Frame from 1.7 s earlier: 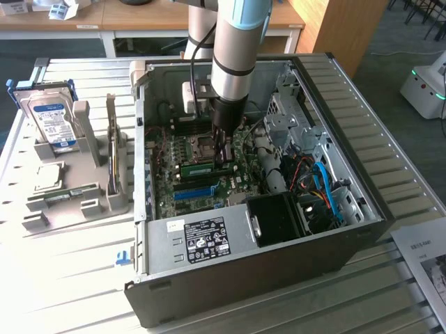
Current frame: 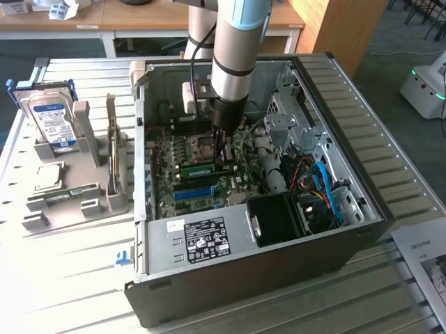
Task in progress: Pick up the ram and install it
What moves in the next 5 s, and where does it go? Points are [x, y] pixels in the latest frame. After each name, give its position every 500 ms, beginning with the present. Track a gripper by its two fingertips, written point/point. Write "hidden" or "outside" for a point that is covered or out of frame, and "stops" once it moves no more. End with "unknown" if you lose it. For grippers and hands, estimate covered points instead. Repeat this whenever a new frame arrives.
robot gripper: [220, 170]/[218, 164] [220, 169]/[218, 162] [220, 167]/[218, 160] [220, 165]/[218, 158] [220, 164]/[218, 157] [220, 160]/[219, 153] [220, 157]/[219, 150] [221, 153]/[220, 147] [221, 150]/[220, 144] [222, 147]/[220, 141] [222, 145]/[221, 138]

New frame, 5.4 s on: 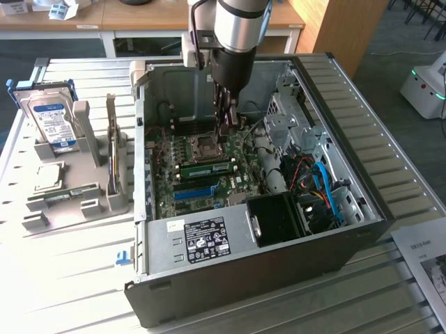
robot gripper: [222, 143]/[221, 136] [222, 142]/[221, 136] [222, 142]/[221, 136] [222, 141]/[221, 136] [222, 139]/[222, 138] [222, 139]/[222, 138] [222, 139]/[222, 138] [223, 139]/[223, 138] [226, 139]/[226, 137] [229, 138]/[229, 137] [232, 138]/[232, 137]

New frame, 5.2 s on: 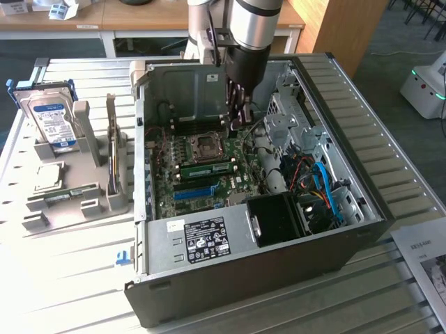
robot gripper: [233, 138]/[233, 136] [235, 138]/[234, 136] [236, 137]/[236, 136] [238, 137]/[237, 136] [240, 137]/[239, 136] [240, 137]/[239, 136] [239, 139]/[239, 137] [239, 141]/[238, 139] [239, 143]/[238, 142] [238, 145]/[238, 144] [238, 148]/[237, 146]

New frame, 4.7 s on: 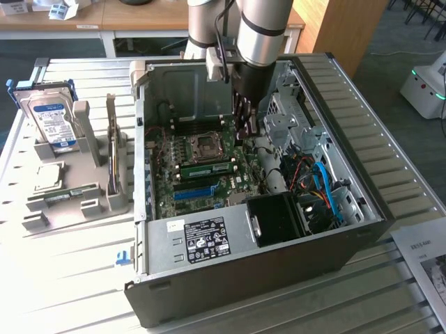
robot gripper: [238, 146]/[238, 145] [238, 149]/[237, 147] [238, 151]/[237, 150] [237, 153]/[236, 152] [237, 155]/[236, 153] [237, 156]/[236, 154] [237, 157]/[236, 156] [236, 158]/[236, 157] stops

